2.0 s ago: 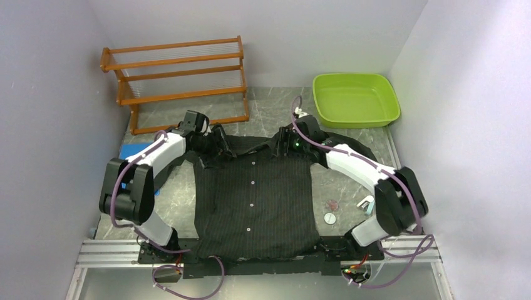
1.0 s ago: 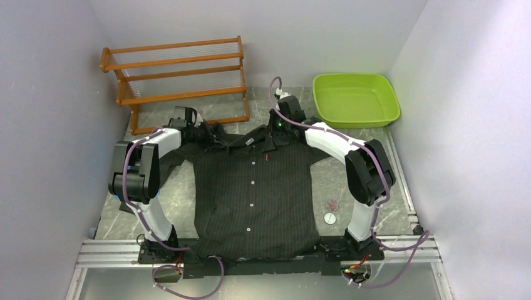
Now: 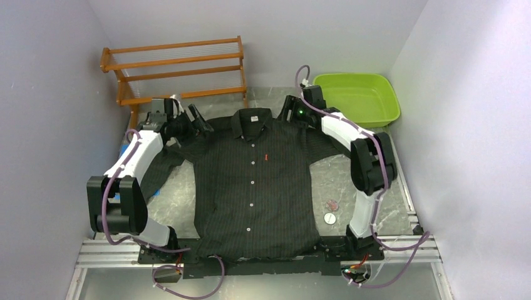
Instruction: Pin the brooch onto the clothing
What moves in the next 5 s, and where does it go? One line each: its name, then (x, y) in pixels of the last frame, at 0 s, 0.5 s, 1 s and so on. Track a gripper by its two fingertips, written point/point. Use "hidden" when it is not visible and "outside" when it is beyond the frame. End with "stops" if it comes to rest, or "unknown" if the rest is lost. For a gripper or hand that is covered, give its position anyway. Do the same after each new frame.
robot's left gripper: (197, 140)/(212, 130) (189, 157)/(204, 146) (199, 167)/(212, 156) (199, 170)/(212, 159) (198, 169)/(212, 158) (199, 169)/(213, 158) (199, 169)/(213, 158) (199, 169)/(213, 158) (206, 173)/(222, 165) (203, 189)/(222, 183) (191, 190)/(212, 185)
robot's right gripper: (278, 119)/(292, 123) (320, 146)/(333, 150) (332, 149)/(336, 151) (348, 155)/(348, 155) (340, 141)/(352, 148) (340, 144)/(350, 149) (353, 150)/(353, 150) (364, 145)/(365, 146) (333, 131)/(349, 139) (284, 169)/(301, 171) (291, 167)/(310, 170)

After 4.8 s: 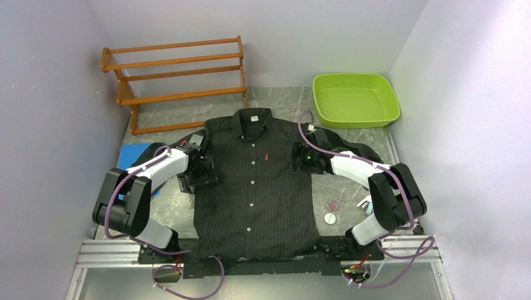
robot's left gripper: (191, 192)/(212, 186) (199, 173)/(221, 168) (227, 170)/(247, 169) (282, 188)/(301, 197) (313, 205)/(327, 213) (326, 213)/(334, 217) (324, 214)/(330, 217) (324, 214)/(329, 217) (331, 216)/(336, 220) (331, 220)/(331, 220) (330, 216)/(330, 216)
robot's right gripper: (289, 168)/(308, 170) (301, 156)/(318, 163) (314, 156)/(329, 165) (315, 157)/(329, 167) (320, 156)/(334, 167) stops

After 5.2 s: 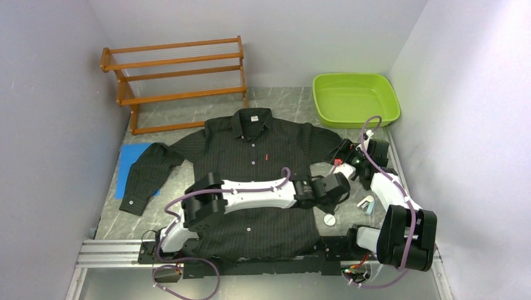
robot's left gripper: (332, 205)/(332, 205) (325, 201)/(333, 207) (327, 215)/(333, 220) (327, 217)/(330, 219) (328, 217)/(328, 217) (329, 206)/(329, 206) (331, 208)/(336, 213) (328, 216)/(332, 220) (329, 218)/(329, 218) (328, 217)/(328, 217) (326, 199)/(337, 209)

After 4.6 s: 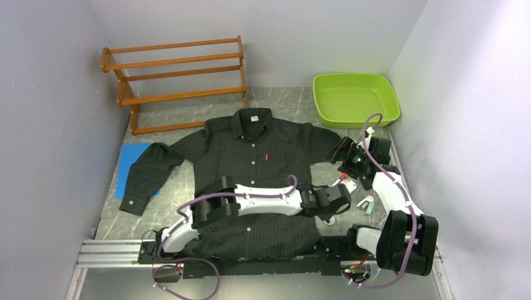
robot's left gripper: (327, 211)/(327, 211) (329, 204)/(342, 218) (322, 211)/(336, 228) (323, 214)/(334, 228) (326, 213)/(334, 223) (326, 213)/(332, 220) (322, 202)/(331, 213) (320, 206)/(332, 219) (320, 210)/(328, 219) (320, 209)/(327, 217) (320, 207)/(331, 219)

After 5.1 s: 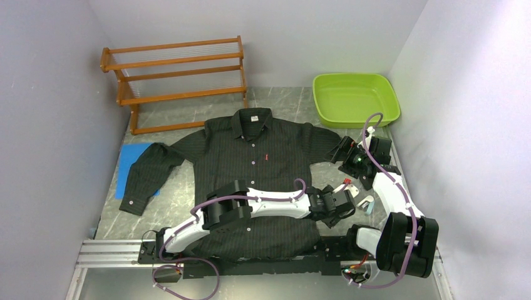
robot's left gripper: (320, 207)/(331, 219) (322, 207)/(333, 218) (324, 208)/(331, 215) (320, 207)/(327, 214) (325, 204)/(338, 217) (329, 204)/(341, 217) (331, 203)/(343, 217) (335, 203)/(346, 215) (337, 204)/(343, 211) (333, 204)/(337, 209) (317, 203)/(317, 203)
robot's right gripper: (324, 156)/(339, 167) (324, 156)/(339, 167) (324, 156)/(339, 167) (324, 156)/(339, 167) (324, 156)/(339, 167) (326, 158)/(341, 169) (332, 153)/(349, 164) stops

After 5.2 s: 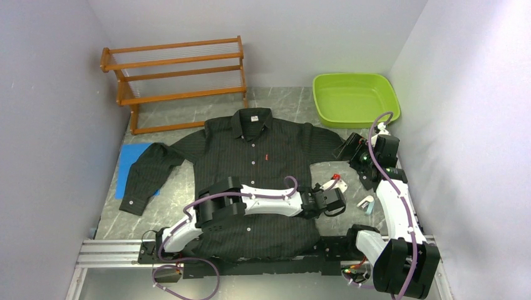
robot's left gripper: (312, 203)/(312, 203) (316, 201)/(316, 201) (309, 193)/(317, 200) (291, 192)/(299, 199) (283, 198)/(284, 199) (272, 193)/(272, 193) (270, 195)/(270, 196) (280, 192)/(287, 196) (311, 196)/(317, 202) (306, 198)/(310, 202) (307, 199)/(309, 202)
robot's right gripper: (334, 152)/(352, 162) (334, 152)/(352, 162) (334, 152)/(352, 162) (314, 176)/(326, 183) (312, 193)/(319, 198) (316, 198)/(320, 201) (313, 200)/(314, 201) (319, 191)/(320, 191) (332, 178)/(333, 179) stops

